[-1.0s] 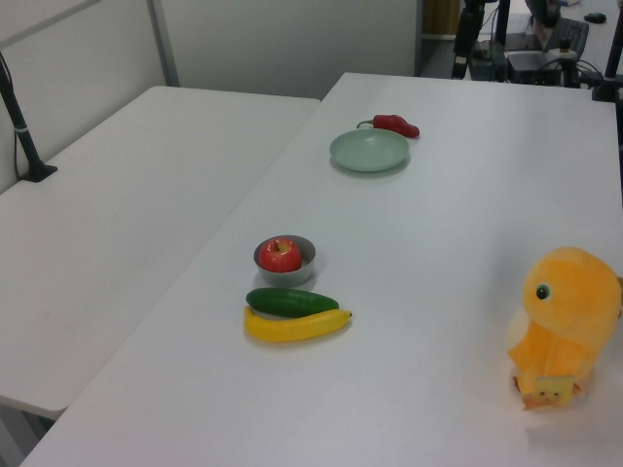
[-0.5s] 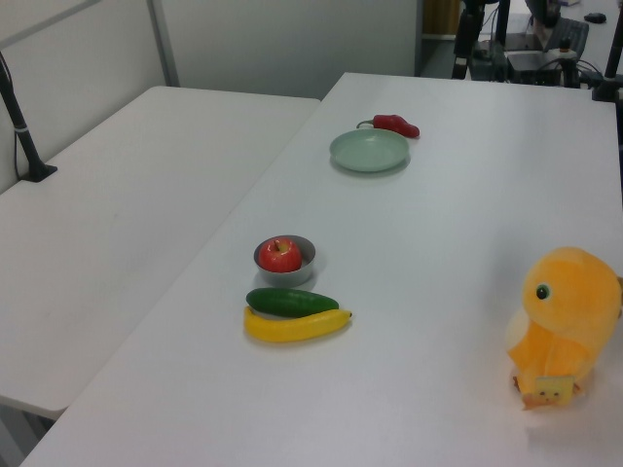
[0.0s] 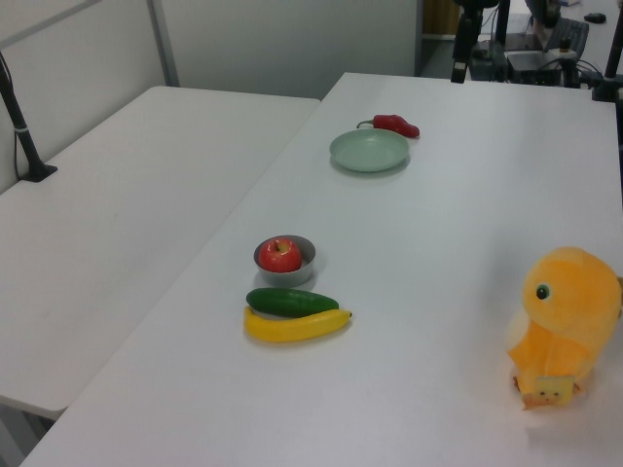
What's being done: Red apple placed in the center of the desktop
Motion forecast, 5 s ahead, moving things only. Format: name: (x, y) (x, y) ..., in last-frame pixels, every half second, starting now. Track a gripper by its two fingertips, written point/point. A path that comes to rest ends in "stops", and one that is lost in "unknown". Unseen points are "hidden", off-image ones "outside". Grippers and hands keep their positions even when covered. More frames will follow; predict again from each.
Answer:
red apple: (280, 258) (280, 258) (280, 258) (280, 258) (280, 258) (280, 258) (280, 258) (281, 258) (280, 258) (279, 258) (278, 196)
gripper: (463, 66)/(456, 83) (419, 81)/(410, 98) (363, 123)/(352, 142) (329, 173)/(318, 195) (309, 209)/(297, 232) (295, 227)/(283, 250) (290, 235)/(279, 261) (288, 242)/(278, 269) (283, 246)/(276, 268) (282, 245)/(276, 268) (280, 184)/(270, 204)

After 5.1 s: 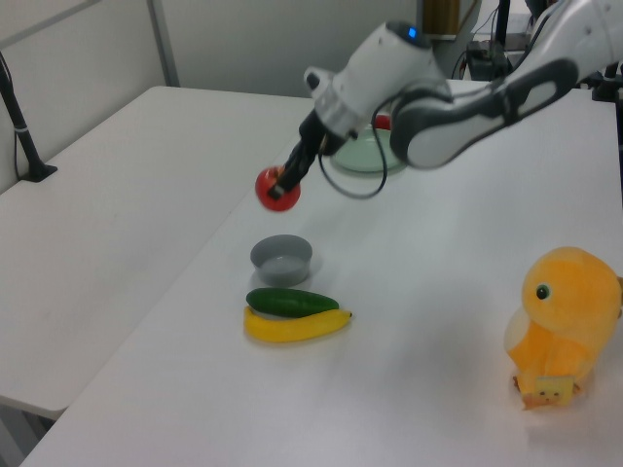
red apple: (277, 189) (330, 124) (401, 121) (449, 139) (462, 163) (458, 185) (454, 197) (455, 197) (461, 197) stops
gripper: (283, 175)/(273, 195) (336, 109)/(323, 126) (408, 104)/(396, 120) (454, 125)/(448, 143) (465, 152)/(459, 169) (461, 176)/(457, 194) (455, 184)/(451, 203) (457, 183)/(452, 205) (460, 179)/(454, 203) (456, 136)/(447, 157) (464, 80)/(451, 97)

